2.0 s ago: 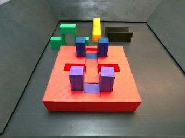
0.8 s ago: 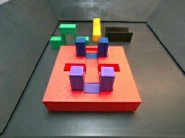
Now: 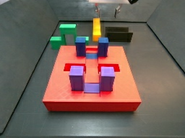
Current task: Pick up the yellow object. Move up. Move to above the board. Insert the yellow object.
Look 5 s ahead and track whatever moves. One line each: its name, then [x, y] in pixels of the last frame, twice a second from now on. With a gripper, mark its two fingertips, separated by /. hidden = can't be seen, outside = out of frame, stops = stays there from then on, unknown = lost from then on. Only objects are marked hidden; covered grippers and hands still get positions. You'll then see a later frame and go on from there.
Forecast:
yellow block: [97, 29] [97, 29] [97, 29] [97, 29] [97, 29] [97, 29] [95, 29] [94, 29] [94, 28] [93, 28] [93, 21]
gripper: [115, 17]/[99, 17] [112, 20]/[96, 19] [106, 23]/[91, 22] [104, 27]/[89, 26] [101, 29]/[86, 27] [101, 30]/[86, 28] [101, 30]/[86, 29] [97, 29]/[91, 29] [97, 28]/[90, 28] [96, 29]/[89, 28] [96, 22]/[89, 21]

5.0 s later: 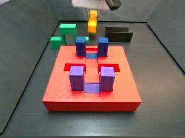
yellow block: [93, 21] [92, 4] hidden hidden hidden hidden hidden hidden [97, 33] [94, 43] [93, 50]
gripper: [96, 22]/[89, 21] outside outside outside outside outside outside [107, 8]/[90, 7] [103, 31]/[88, 30] [101, 40]/[86, 39] [98, 47]/[84, 46]

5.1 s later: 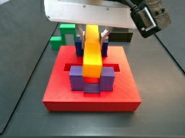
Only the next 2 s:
yellow block: [93, 51] [92, 56] [93, 61] [93, 67] [94, 72]
gripper: [98, 47]/[85, 46] [97, 51]/[83, 51] [100, 59]/[87, 59] [99, 62]/[87, 61] [98, 67]/[86, 66]

